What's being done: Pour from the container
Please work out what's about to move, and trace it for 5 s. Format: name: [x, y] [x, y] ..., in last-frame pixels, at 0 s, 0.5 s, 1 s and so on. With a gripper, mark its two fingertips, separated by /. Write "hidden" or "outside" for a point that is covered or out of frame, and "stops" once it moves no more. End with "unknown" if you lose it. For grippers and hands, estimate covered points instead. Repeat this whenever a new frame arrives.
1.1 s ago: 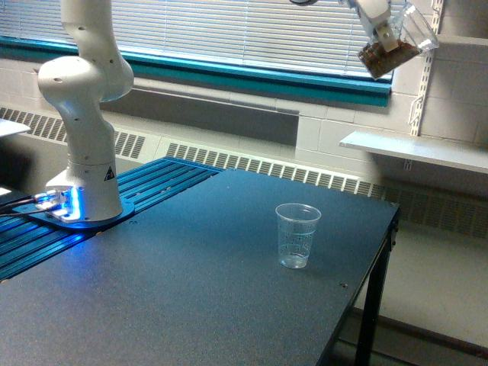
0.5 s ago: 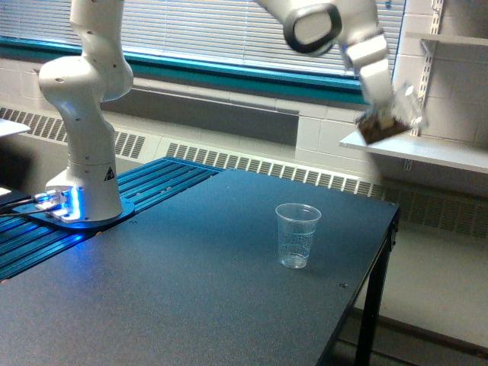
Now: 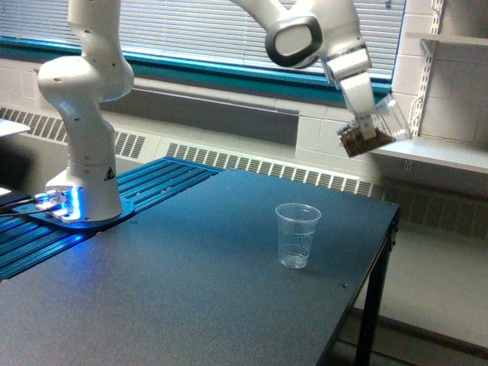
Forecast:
clear plastic container: [375, 127] [344, 116] [304, 128] [270, 149] [246, 169] [254, 173] [261, 178] stops
brown almonds: [362, 142] [334, 132] [295, 142] [261, 163] [237, 181] [245, 185] [254, 189] [256, 189] [255, 188] [258, 188] [260, 194]
gripper: [365, 134]/[364, 133] [339, 121]/[339, 121] [300, 130]/[300, 130] [260, 158]/[260, 158] [243, 172]/[243, 172] [251, 175]/[251, 175] [258, 181]/[258, 181] [260, 180]/[260, 180] [260, 179]/[259, 179] stops

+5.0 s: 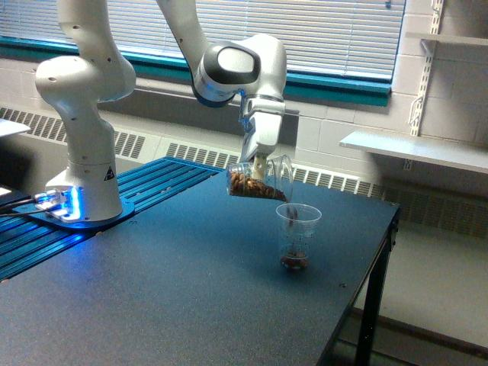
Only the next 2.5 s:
clear plastic container: [261, 179] [265, 175] [267, 173] [267, 172] [266, 169] [266, 167]
brown almonds: [260, 194] [267, 199] [274, 211] [281, 224] [287, 234] [293, 244]
gripper: [256, 179]/[256, 179] [261, 176]/[260, 176] [262, 173]/[261, 174] [262, 171]/[261, 172] [265, 167]/[263, 168] [264, 166]/[262, 167]

